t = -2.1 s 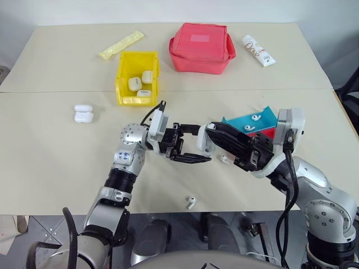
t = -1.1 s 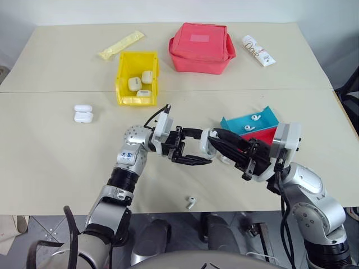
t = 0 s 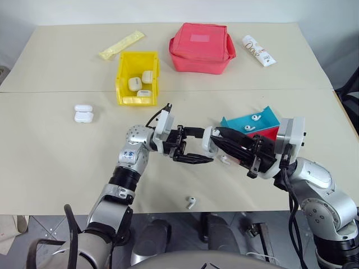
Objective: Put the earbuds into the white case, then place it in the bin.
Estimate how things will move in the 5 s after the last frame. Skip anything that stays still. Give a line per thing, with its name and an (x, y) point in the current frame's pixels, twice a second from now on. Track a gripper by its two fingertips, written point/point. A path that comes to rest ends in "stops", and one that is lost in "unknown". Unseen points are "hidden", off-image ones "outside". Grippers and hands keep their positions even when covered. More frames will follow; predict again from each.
white earbud charging case: (210, 141) (210, 141) (202, 137) (194, 134) (189, 132) (187, 131) (190, 133) (193, 135) (195, 135) (187, 128) (184, 123)
white earbud: (215, 133) (215, 135) (206, 131) (197, 123) (193, 121) (190, 118) (194, 123) (199, 127) (201, 129) (193, 122) (189, 117)
left gripper: (212, 133)/(214, 160) (211, 132)/(212, 159) (204, 129)/(208, 155) (195, 127)/(201, 152) (191, 125)/(197, 151) (188, 124)/(195, 150) (191, 127)/(197, 152) (194, 129)/(200, 154) (196, 129)/(201, 153) (187, 123)/(194, 147) (184, 118)/(192, 141)
right gripper: (215, 128)/(210, 136) (214, 131)/(210, 139) (205, 126)/(201, 134) (196, 118)/(192, 127) (192, 116)/(188, 125) (189, 113)/(185, 122) (193, 118)/(189, 126) (198, 122)/(194, 131) (201, 125)/(197, 137) (206, 125)/(197, 147) (257, 134)/(238, 158)

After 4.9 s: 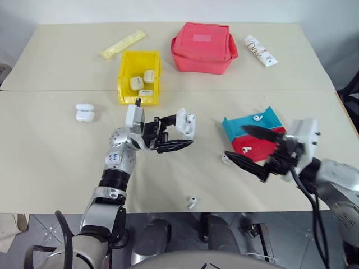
white earbud charging case: (186, 123) (179, 122) (179, 125) (181, 135) (179, 141) (176, 145) (174, 146) (173, 147) (172, 147) (175, 143) (184, 132)
white earbud: (191, 118) (184, 116) (183, 120) (184, 129) (182, 135) (179, 138) (176, 139) (175, 140) (174, 140) (178, 136) (188, 126)
white earbud: (257, 118) (256, 118) (254, 118) (255, 117) (252, 116) (250, 116) (249, 115) (248, 115) (247, 115) (243, 104) (217, 115)
left gripper: (186, 118)/(194, 141) (179, 117)/(187, 139) (179, 120)/(187, 143) (180, 128)/(190, 152) (178, 134)/(188, 158) (176, 137)/(186, 161) (174, 138)/(184, 162) (172, 139)/(183, 163) (171, 139)/(182, 163) (175, 135)/(185, 159) (184, 124)/(192, 148)
right gripper: (241, 127)/(224, 152) (320, 163)/(294, 180) (307, 131)/(286, 152) (274, 111)/(267, 124) (260, 109)/(257, 123) (251, 111)/(248, 125) (248, 111)/(244, 125) (247, 111)/(244, 124) (246, 113)/(244, 120) (241, 101)/(240, 107) (216, 112)/(213, 118)

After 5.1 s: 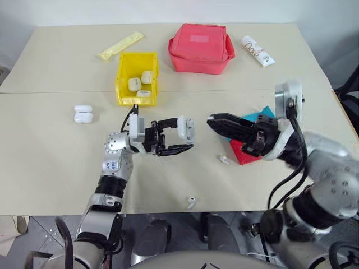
white earbud charging case: (186, 130) (194, 128) (195, 126) (194, 130) (194, 134) (194, 136) (194, 135) (193, 134) (190, 134) (191, 133) (192, 127)
white earbud: (191, 124) (199, 121) (199, 119) (199, 124) (199, 128) (199, 130) (199, 130) (198, 129) (194, 129) (195, 130) hidden
white earbud: (211, 118) (203, 128) (202, 130) (200, 134) (198, 137) (196, 139) (196, 138) (196, 139) (195, 139) (194, 141) hidden
left gripper: (186, 122)/(194, 145) (195, 119)/(201, 143) (195, 118)/(202, 141) (195, 122)/(202, 146) (195, 125)/(201, 150) (195, 128)/(201, 152) (195, 127)/(200, 152) (193, 126)/(199, 151) (190, 126)/(195, 151) (191, 125)/(195, 149) (195, 118)/(195, 141)
right gripper: (210, 115)/(207, 122) (204, 126)/(200, 129) (203, 128)/(200, 131) (200, 131)/(198, 134) (197, 135)/(195, 137) (195, 137)/(194, 139) (195, 136)/(194, 138) (196, 135)/(195, 138) (200, 134)/(199, 136) (209, 131)/(206, 133) (208, 128)/(206, 132)

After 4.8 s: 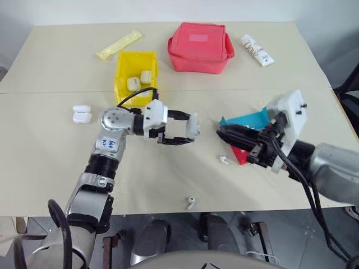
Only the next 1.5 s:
white earbud charging case: (192, 127) hidden (191, 117) (158, 87)
left gripper: (194, 118)/(195, 140) (197, 119)/(197, 142) (194, 109)/(193, 132) (156, 82)/(164, 99)
right gripper: (219, 128)/(217, 132) (191, 128)/(189, 131) (214, 127)/(213, 129) (250, 117)/(244, 135)

